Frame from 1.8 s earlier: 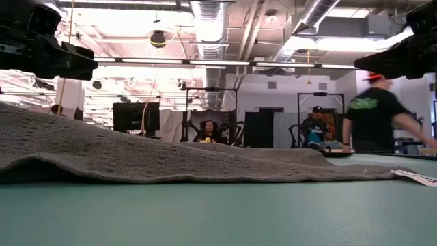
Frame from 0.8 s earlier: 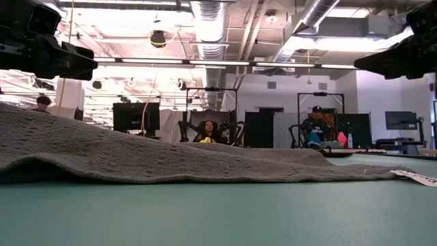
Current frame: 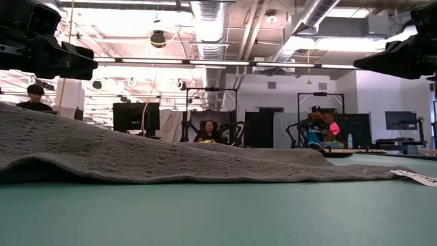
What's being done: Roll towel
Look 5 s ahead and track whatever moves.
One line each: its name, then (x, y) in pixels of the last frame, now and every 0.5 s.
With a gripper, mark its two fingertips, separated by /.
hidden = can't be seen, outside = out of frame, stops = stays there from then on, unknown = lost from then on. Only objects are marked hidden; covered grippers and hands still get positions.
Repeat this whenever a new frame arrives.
left gripper: (98, 65)/(94, 54) (99, 52)/(94, 49) (109, 68)/(104, 66) (112, 66)/(108, 61) (113, 61)/(109, 52) (109, 50)/(103, 35) outside outside outside outside outside
right gripper: (353, 64)/(356, 61) (351, 61)/(354, 59) (350, 58)/(352, 55) (357, 55)/(360, 52) (365, 45)/(369, 41) (373, 14)/(377, 8) outside (321, 22)/(311, 18) (314, 67)/(297, 60) (320, 140)/(296, 122) (329, 181)/(309, 159)

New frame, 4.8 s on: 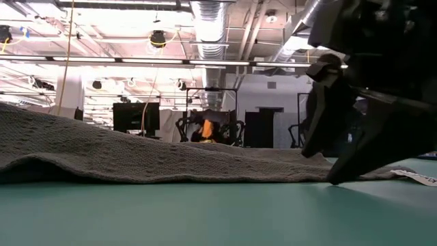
gray towel: (167, 157) (167, 157) (176, 150) (198, 132) (214, 115) (209, 106) (210, 106) (210, 106) (210, 106) (210, 106) (206, 105)
right gripper: (330, 182)/(305, 155) (327, 179)/(315, 165) (326, 151)/(320, 145) (326, 85)/(321, 81) (326, 32)/(321, 29) outside outside outside outside outside outside

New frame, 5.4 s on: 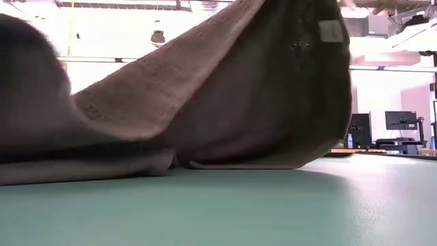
gray towel: (190, 101) (176, 92) (229, 79) (215, 93) (195, 108) (208, 126) (218, 166) stops
left gripper: outside outside outside (127, 11)/(130, 11) (82, 32)/(86, 32) (0, 44)/(5, 42) (34, 50)/(55, 54) (42, 72)/(55, 74) (48, 88)/(55, 88) (40, 88)/(50, 86) (34, 107)/(46, 104)
right gripper: outside outside outside outside (342, 27)/(338, 25) outside outside outside (353, 108)/(349, 106) (361, 142)/(354, 140) (358, 150)/(348, 149)

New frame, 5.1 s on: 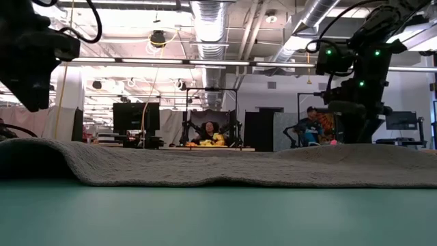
gray towel: (218, 166) (218, 166) (218, 166) (218, 166) (218, 166) (218, 166) (218, 166) (218, 165) (225, 143) (222, 121) (212, 129)
left gripper: (33, 112)/(45, 109) (36, 111)/(50, 109) (36, 114)/(51, 112) (22, 130)/(38, 129) (10, 144)/(28, 143) (14, 148)/(30, 146) (32, 151)/(41, 149) (58, 145)/(63, 144) (100, 90)/(105, 89) (115, 53)/(119, 52) (92, 73)/(96, 71)
right gripper: (357, 151)/(347, 150) (357, 151)/(346, 150) (358, 152)/(346, 150) (357, 152)/(346, 150) (356, 152)/(346, 151) (353, 153)/(346, 152) (347, 151)/(343, 151) (341, 147)/(337, 146) (340, 97)/(336, 97) (350, 63)/(346, 62) (360, 62)/(356, 61)

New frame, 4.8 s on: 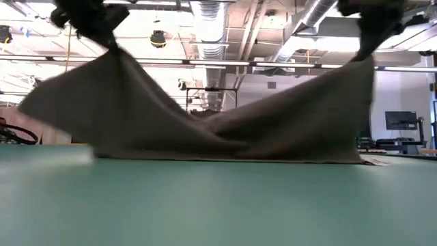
gray towel: (208, 123) (218, 138) (205, 145) (205, 145) (205, 145) (205, 145) (205, 145) (188, 141) (191, 139) (222, 145) (205, 120)
left gripper: (113, 53)/(117, 51) (59, 103)/(65, 101) (29, 97)/(33, 96) (35, 98)/(44, 92) (36, 116)/(48, 113) (49, 107)/(58, 105) (48, 123)/(55, 120) (15, 58)/(21, 57) outside outside (59, 7)/(63, 6)
right gripper: (360, 62)/(356, 61) outside outside outside outside outside outside outside outside outside (345, 27)/(341, 23)

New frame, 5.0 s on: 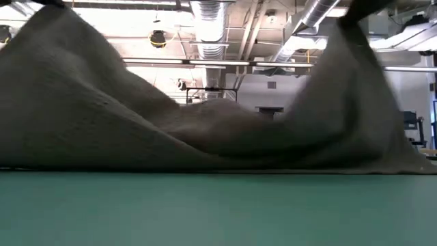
gray towel: (205, 120) (210, 125) (215, 131) (229, 157) (226, 166) (223, 165) (216, 175) (215, 178) stops
left gripper: (59, 7)/(63, 6) outside outside outside outside outside outside outside (70, 62)/(90, 70) (73, 64)/(95, 75) (72, 64)/(95, 74)
right gripper: (345, 27)/(341, 23) (391, 37)/(387, 33) (436, 46)/(433, 43) outside outside outside outside outside (422, 80)/(417, 78) outside outside

